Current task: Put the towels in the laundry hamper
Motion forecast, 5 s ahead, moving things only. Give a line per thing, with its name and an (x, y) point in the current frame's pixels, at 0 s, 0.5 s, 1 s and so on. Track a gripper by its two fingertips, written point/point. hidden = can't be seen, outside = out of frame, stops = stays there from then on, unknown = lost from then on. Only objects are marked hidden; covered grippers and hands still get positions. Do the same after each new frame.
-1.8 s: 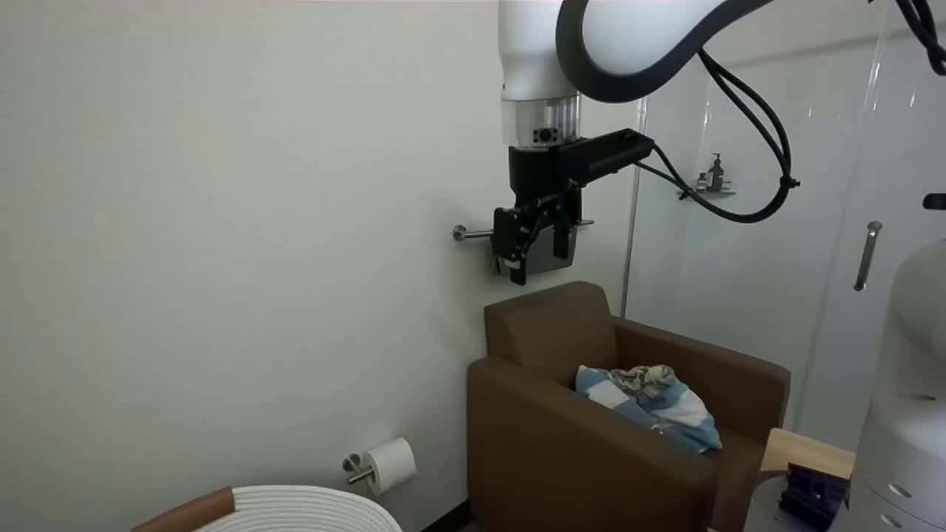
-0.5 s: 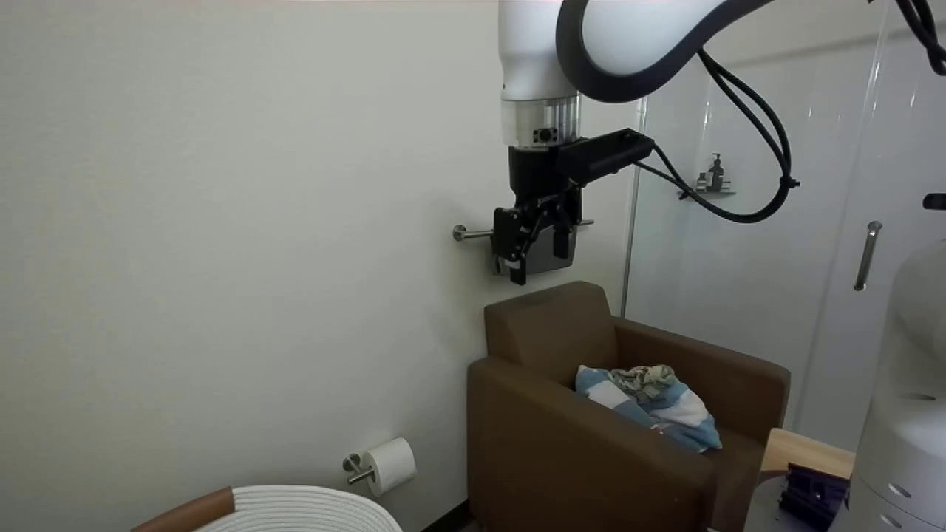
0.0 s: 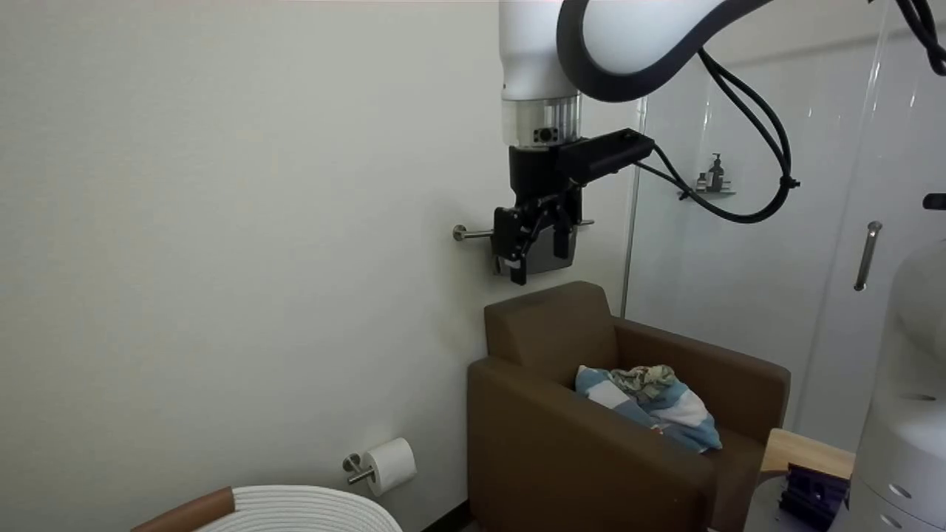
gripper: (560, 257)/(520, 281) (586, 256)/(549, 278) (624, 270)/(592, 285) (654, 287)/(622, 298) (654, 287)/(621, 298) (670, 283)/(633, 289) (684, 286)/(650, 293) (681, 286)/(647, 293) (678, 290)/(645, 297) (678, 306)/(647, 310) (692, 333)/(661, 335)

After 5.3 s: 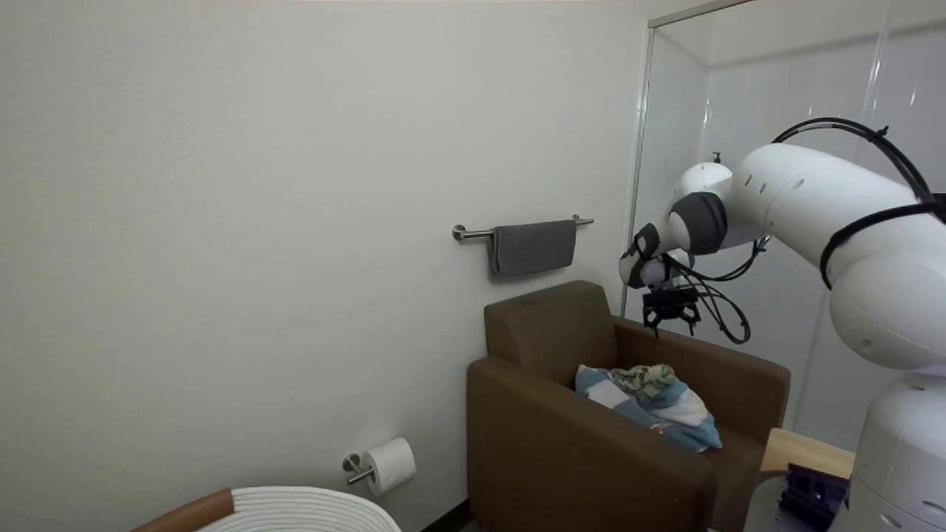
gripper: (691, 334)/(660, 337) (684, 340)/(653, 344) (680, 364)/(648, 369) (671, 360)/(640, 361) (676, 367)/(647, 364) (686, 374)/(658, 369) (678, 375)/(650, 369) (669, 365)/(644, 358) (689, 378)/(663, 371) (696, 378)/(670, 374) (670, 365)/(644, 358)

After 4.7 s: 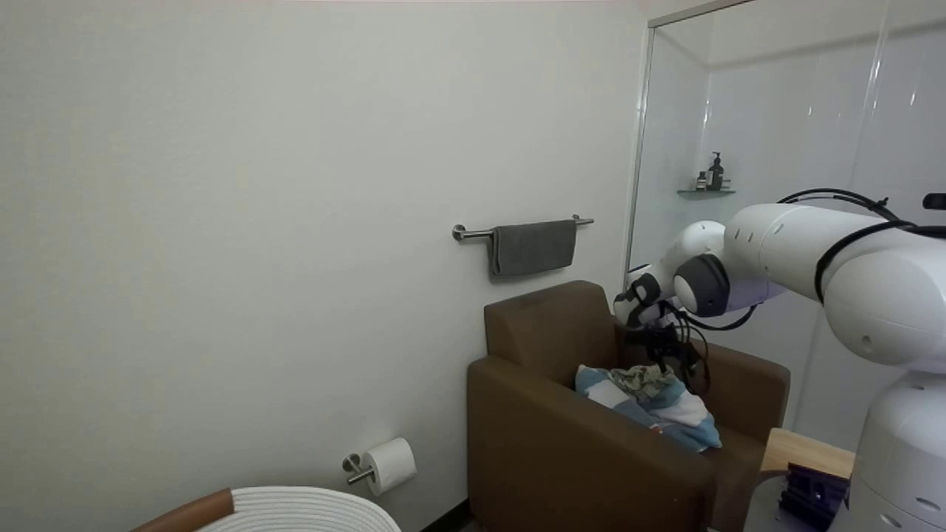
gripper: (693, 375)/(667, 372) (647, 351)/(624, 341) (660, 366)/(639, 352) (673, 381)/(652, 367) (673, 385)/(658, 374) (671, 381)/(666, 377) (670, 380)/(668, 378) (644, 363)/(641, 362) (610, 351)/(608, 350) (635, 371)/(625, 367) (660, 378)/(639, 368)

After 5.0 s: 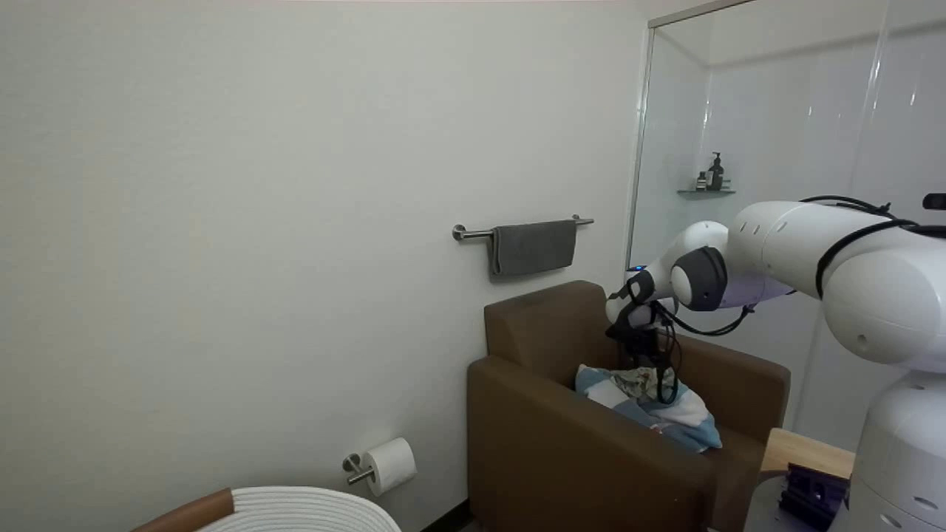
small pale green patterned towel: (643, 383) (645, 385) (647, 387) (646, 387) (634, 386) (602, 376) (589, 371) (578, 367) (565, 371) (529, 348) (506, 317)
gripper: (660, 378)/(639, 368) (661, 392)/(639, 377) (658, 391)/(644, 381) (652, 387)/(648, 384) (636, 381)/(633, 380) (599, 362)/(596, 361) (575, 353)/(572, 353) (568, 349)/(564, 349) (559, 365)/(555, 365) (517, 337)/(513, 337) (506, 294)/(501, 295)

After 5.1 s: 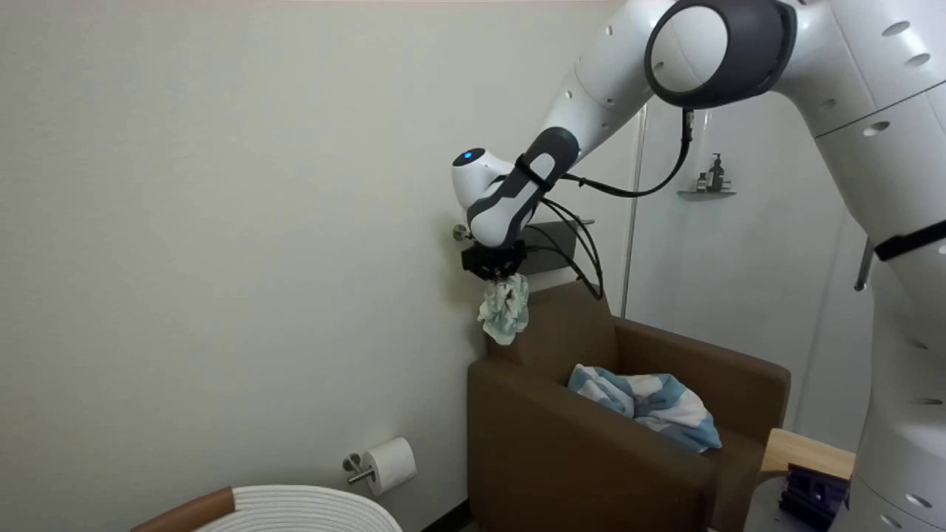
small pale green patterned towel: (504, 307) (499, 315) (418, 338) (342, 357) (327, 369) (286, 480) (227, 521) hidden hidden hidden hidden
gripper: (505, 286)/(500, 287) (500, 293)/(495, 294) (423, 307)/(418, 309) (346, 315)/(340, 316) (336, 329)/(329, 330) (296, 448)/(287, 452) (245, 488)/(236, 493) outside (272, 421)/(230, 442) (375, 292)/(338, 309) (484, 267)/(453, 285)

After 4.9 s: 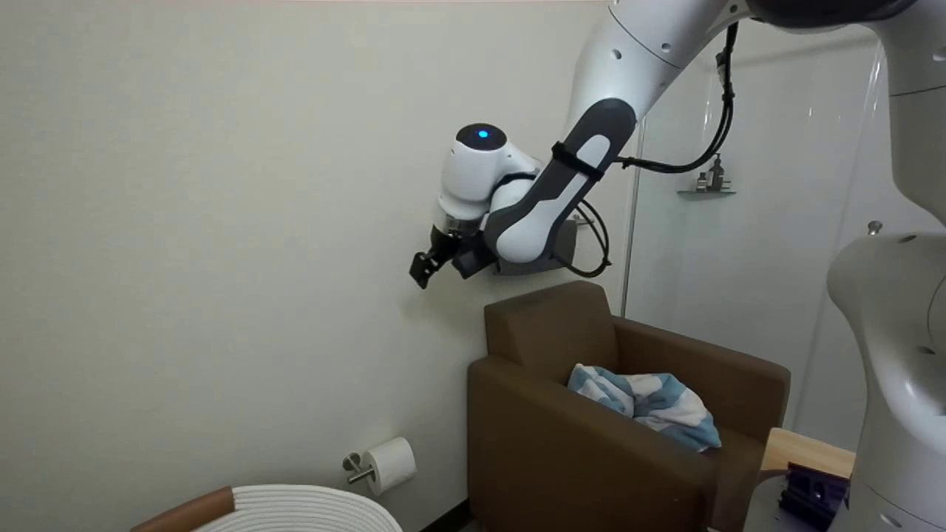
gripper: (454, 268)/(422, 285) (547, 277)/(517, 295) (563, 280)/(533, 296) (561, 267)/(531, 281) (566, 281)/(538, 291) (594, 291)/(566, 297) (628, 317)/(599, 322) (624, 318)/(596, 323) (620, 330)/(592, 332) (619, 371)/(592, 373) (621, 393)/(594, 395)

